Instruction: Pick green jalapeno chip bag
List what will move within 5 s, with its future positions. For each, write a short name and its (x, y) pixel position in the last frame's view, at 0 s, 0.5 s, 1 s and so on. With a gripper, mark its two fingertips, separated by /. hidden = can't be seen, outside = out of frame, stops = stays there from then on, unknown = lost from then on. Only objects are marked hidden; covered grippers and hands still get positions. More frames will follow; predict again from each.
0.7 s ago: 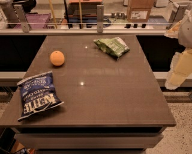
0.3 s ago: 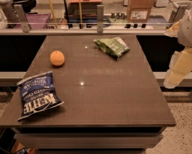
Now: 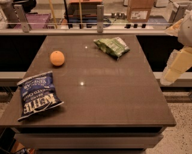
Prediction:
robot gripper: (164, 83)/(166, 32) (157, 77)/(168, 32) (150, 71)/(167, 32) (144, 66)/(165, 32) (138, 61)/(163, 32) (130, 62)/(151, 35) (124, 62)/(144, 38) (119, 62)/(139, 40) (115, 60)/(135, 40) (111, 59)/(130, 40) (107, 59)/(127, 41)

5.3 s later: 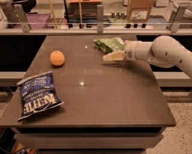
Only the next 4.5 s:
green jalapeno chip bag: (112, 47) (109, 47) (106, 47) (104, 47) (102, 47) (103, 46) (106, 43) (109, 39) (112, 33) (112, 30)
robot gripper: (104, 58)/(126, 42) (102, 57)/(122, 41) (103, 53)/(117, 42) (105, 51)/(112, 44) (104, 50)/(108, 45) (106, 49)/(110, 44) (110, 45)/(113, 41) (114, 40)/(117, 36) (117, 35)/(120, 31) (117, 32)/(121, 27)

